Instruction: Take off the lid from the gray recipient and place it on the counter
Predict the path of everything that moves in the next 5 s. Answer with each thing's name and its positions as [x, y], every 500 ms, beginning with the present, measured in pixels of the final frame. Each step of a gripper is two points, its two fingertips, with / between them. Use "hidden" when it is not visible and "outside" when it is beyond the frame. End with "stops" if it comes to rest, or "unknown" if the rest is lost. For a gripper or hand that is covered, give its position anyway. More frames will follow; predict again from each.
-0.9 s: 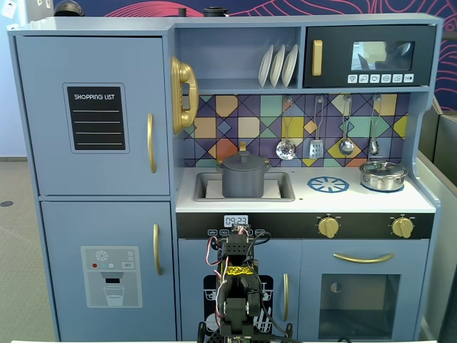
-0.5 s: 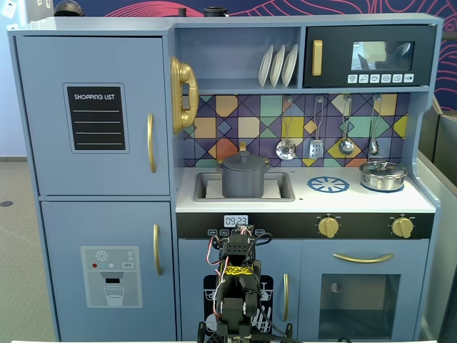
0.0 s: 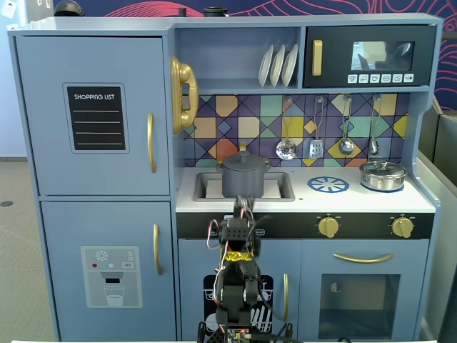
gray pot lid: [243, 161] [243, 161] [243, 161] [243, 161] [243, 161] [243, 161] [243, 161] [247, 157] [279, 151] [311, 173] [321, 186]
black robot gripper: [242, 208]/[246, 208] [236, 166]/[243, 166] [237, 161]/[249, 161] [239, 157]/[255, 157] [239, 156]/[253, 156] [239, 155]/[252, 155] [240, 155]/[249, 155] [244, 150]/[250, 150] [275, 144]/[281, 145] [308, 165]/[314, 166] [318, 178]/[324, 180]

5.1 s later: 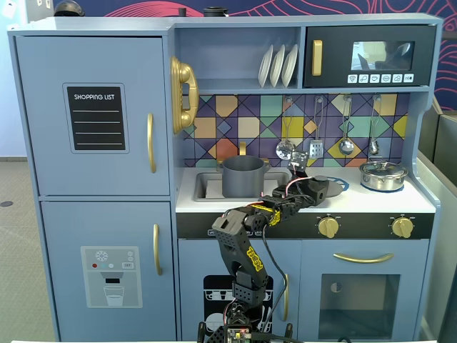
black robot gripper: [319, 180]/[325, 182] [315, 187]/[321, 189] [314, 187]/[320, 189] [313, 188]/[320, 189] [313, 188]/[320, 189] [314, 187]/[331, 188] [306, 175]/[324, 174] [265, 169]/[279, 171] [244, 224]/[251, 224] [235, 239]/[239, 239] [237, 237]/[241, 237]

